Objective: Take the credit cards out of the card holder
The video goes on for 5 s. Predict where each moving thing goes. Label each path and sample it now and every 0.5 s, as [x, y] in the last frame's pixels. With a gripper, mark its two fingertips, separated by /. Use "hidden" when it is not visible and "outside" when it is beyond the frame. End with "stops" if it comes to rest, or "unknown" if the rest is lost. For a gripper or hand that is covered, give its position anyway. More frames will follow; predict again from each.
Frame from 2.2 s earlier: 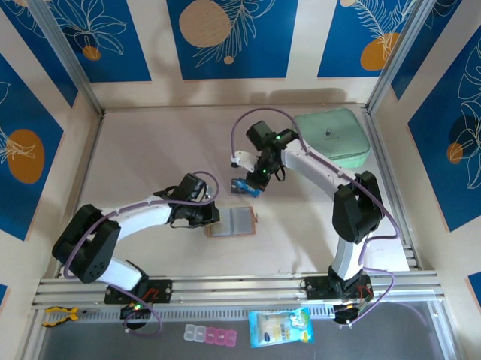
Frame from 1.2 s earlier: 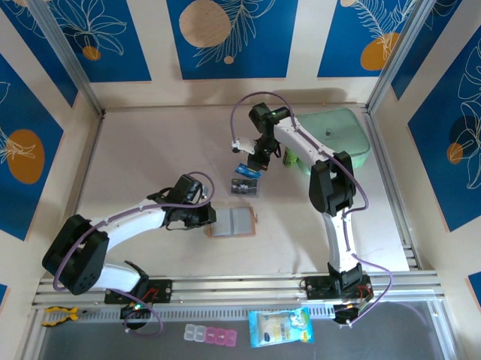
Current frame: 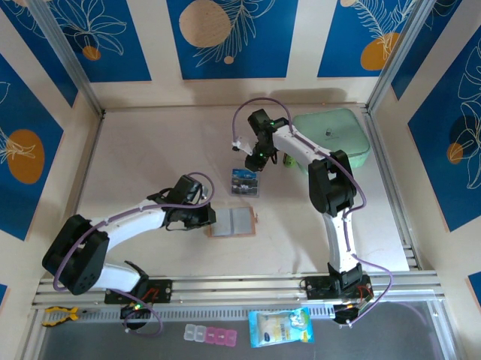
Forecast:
robot's left gripper: [213, 218]/[215, 218] [212, 218]/[214, 217] [211, 218]/[213, 217] [210, 219]/[212, 219] [207, 223]/[209, 222] [207, 224]/[209, 223] [207, 224]/[209, 224] [207, 223]/[209, 223] [212, 218]/[218, 216] [220, 218]/[226, 216] [222, 217]/[227, 215]
robot's right gripper: [257, 163]/[258, 161] [257, 158]/[259, 156] [241, 172]/[242, 171] [235, 194]/[235, 194] [234, 208]/[234, 208] [226, 211]/[232, 212] [227, 215]/[232, 216] [232, 216]/[237, 216] stops

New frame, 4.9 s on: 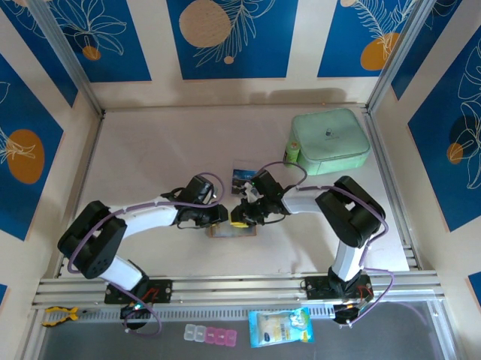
robot's left gripper: [222, 218]/[227, 216] [225, 213]/[231, 211] [237, 211]/[244, 209] [240, 213]/[248, 211] [229, 213]/[235, 211] [214, 217]/[216, 216] [213, 218]/[215, 217] [212, 221]/[213, 220] stops
robot's right gripper: [233, 216]/[236, 217] [240, 207]/[244, 208] [257, 199]/[261, 200] [259, 202]/[264, 204] [248, 206]/[252, 208] [235, 207]/[240, 208] [231, 211]/[236, 212] [229, 213]/[234, 214] [230, 213]/[235, 214] [233, 213]/[239, 213] [235, 211]/[240, 211]

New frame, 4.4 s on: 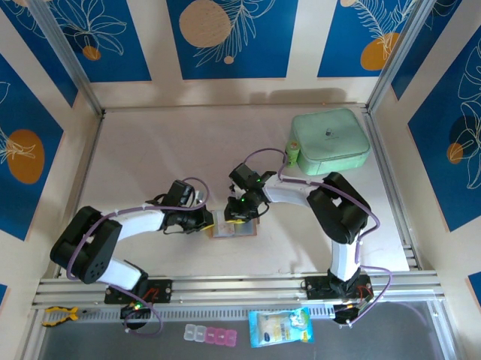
pale pink credit card: [225, 223] [226, 223] [226, 223] [226, 223] [226, 223] [227, 223] [227, 223] [235, 223] [241, 223] stops
robot's right gripper: [232, 213]/[238, 214] [235, 213]/[240, 213] [235, 210]/[241, 211] [235, 211]/[241, 212] [236, 213]/[241, 214] [235, 215]/[238, 216] [235, 215]/[236, 215] [242, 214]/[243, 214] [250, 212]/[250, 213] stops

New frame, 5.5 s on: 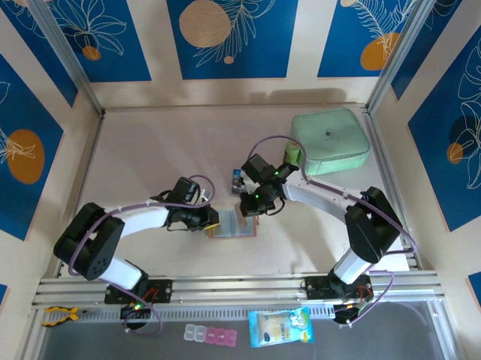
pale pink credit card: [241, 217] [259, 206] [253, 180] [248, 165] [250, 161] [247, 164] [247, 164] [247, 164] hidden [247, 164] [247, 164]
robot's right gripper: [250, 206]/[250, 206] [269, 196]/[269, 196] [265, 172]/[265, 172] [261, 157]/[261, 157] [261, 154]/[262, 154] [263, 154]/[264, 150] [261, 149]/[263, 147] [253, 164]/[253, 164] [236, 192]/[237, 192] [229, 209]/[233, 209] [227, 213]/[232, 213]

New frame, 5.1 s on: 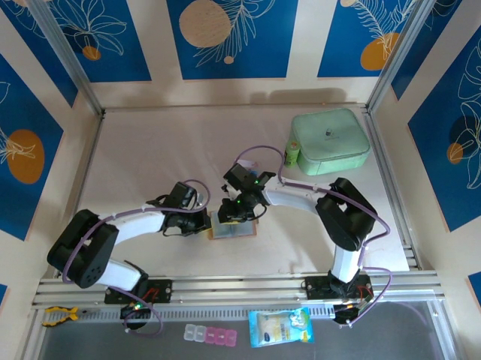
robot's left gripper: [210, 224]/[210, 224] [210, 224]/[210, 224] [208, 224]/[209, 223] [207, 223]/[208, 223] [211, 214]/[215, 213] [215, 218]/[220, 216] [216, 219]/[221, 217] [219, 219]/[223, 217] [223, 214]/[227, 212] [233, 213]/[235, 212] [241, 212]/[246, 211]
robot's right gripper: [226, 214]/[231, 214] [224, 217]/[231, 217] [228, 217]/[234, 217] [232, 218]/[238, 218] [234, 219]/[238, 219] [235, 219]/[237, 219] [235, 219]/[237, 220] [234, 219]/[238, 219] [237, 213]/[241, 213] [246, 206]/[250, 207] [253, 206]/[257, 207]

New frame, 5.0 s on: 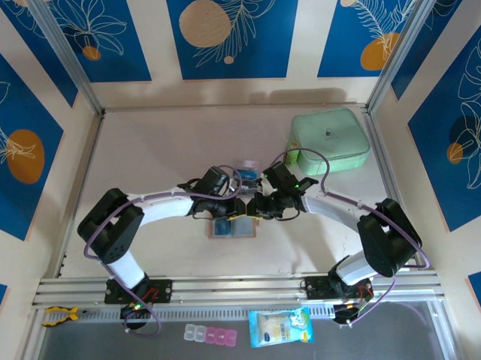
robot's left gripper: [241, 212]/[246, 211] [239, 214]/[247, 211] [237, 213]/[247, 210] [234, 212]/[242, 209] [218, 215]/[222, 213] [213, 218]/[214, 218] [213, 221]/[214, 221] stops
robot's right gripper: [253, 206]/[256, 207] [254, 206]/[258, 207] [254, 206]/[258, 207] [250, 207]/[254, 208] [239, 210]/[243, 211] [232, 214]/[236, 215] [229, 213]/[234, 214] [229, 216]/[234, 217] [227, 216]/[231, 216] [230, 216]/[235, 217] [232, 216]/[237, 216]

